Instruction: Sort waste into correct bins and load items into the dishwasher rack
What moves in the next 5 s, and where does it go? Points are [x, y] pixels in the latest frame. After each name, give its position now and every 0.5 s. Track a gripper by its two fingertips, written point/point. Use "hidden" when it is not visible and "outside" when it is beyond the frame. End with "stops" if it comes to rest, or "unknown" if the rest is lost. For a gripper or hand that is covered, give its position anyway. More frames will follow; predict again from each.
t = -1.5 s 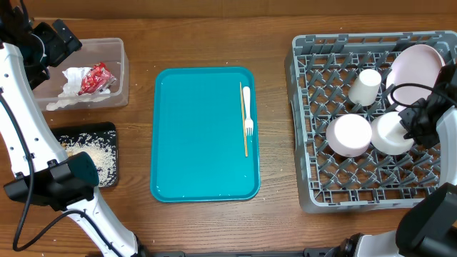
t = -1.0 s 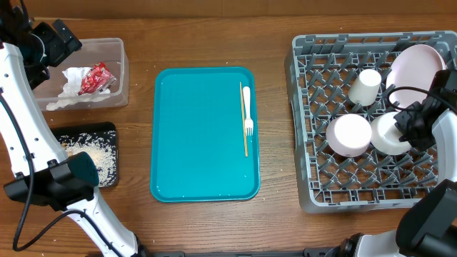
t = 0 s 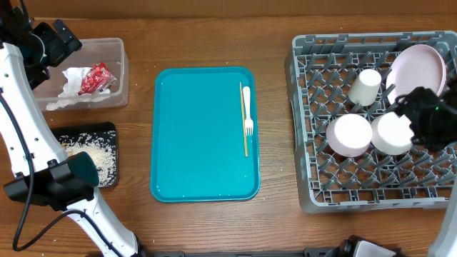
wooden chopstick: [243, 119] [243, 119] [243, 119] [243, 119] [243, 119] [235, 122] [230, 126] [225, 130] [250, 117] [282, 101] [307, 88]
robot's right gripper: [394, 110]/[415, 131] [260, 99]/[287, 98] [207, 123]/[236, 122] [216, 116]/[244, 116] [220, 119]/[246, 118] [228, 125]/[237, 124] [232, 132]/[238, 131] [228, 139]/[229, 139] [286, 70]/[286, 70] [315, 76]/[315, 77] [275, 80]/[299, 82]

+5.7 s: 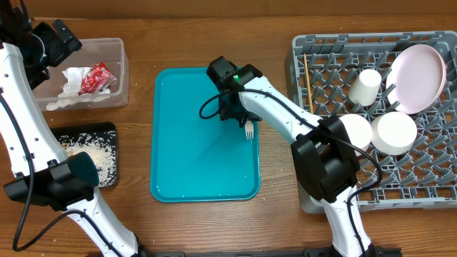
white plastic fork: [248, 115] [246, 115] [239, 118] [239, 123] [236, 124] [235, 123] [233, 123] [235, 122] [264, 92] [290, 80] [304, 91]
robot's right gripper: [231, 114]/[254, 114] [227, 119]/[250, 120] [237, 122]/[239, 122] [242, 112]/[242, 112] [225, 122]/[246, 126] [222, 136]/[242, 140] [226, 138]/[237, 140] [235, 139]/[241, 140] [243, 118]/[249, 119] [318, 80]/[324, 81] [304, 87]/[332, 92]

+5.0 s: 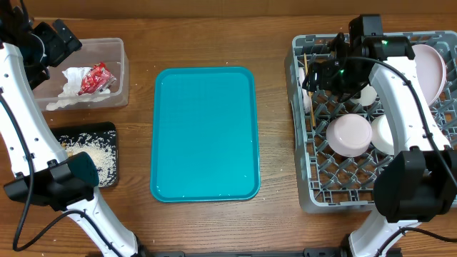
white plastic fork: [304, 91] [303, 103] stops
robot's left gripper: [48, 75]/[79, 47] [48, 75]/[79, 47] [48, 75]/[79, 47] [48, 75]/[79, 47] [48, 75]/[79, 47] [48, 75]/[79, 47] [48, 75]/[79, 47] [48, 75]/[79, 47] [48, 75]/[79, 47] [48, 75]/[79, 47] [27, 75]/[63, 43]
robot's right gripper: [304, 87]/[332, 92] [321, 104]/[352, 111] [319, 175]/[351, 193] [311, 147]/[343, 159] [311, 148]/[339, 148] [331, 142]/[361, 144] stops

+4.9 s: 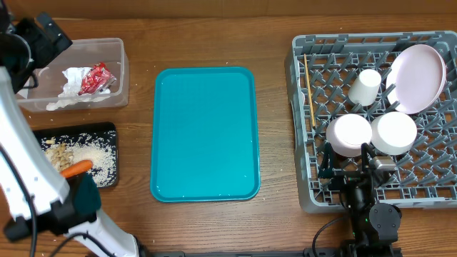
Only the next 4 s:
robot's left gripper: [32, 70]/[66, 39] [55, 139]/[92, 107] [91, 132]/[127, 113] [135, 118]/[170, 122] [131, 141]/[167, 145] [120, 152]/[158, 151] [116, 152]/[154, 150] stops

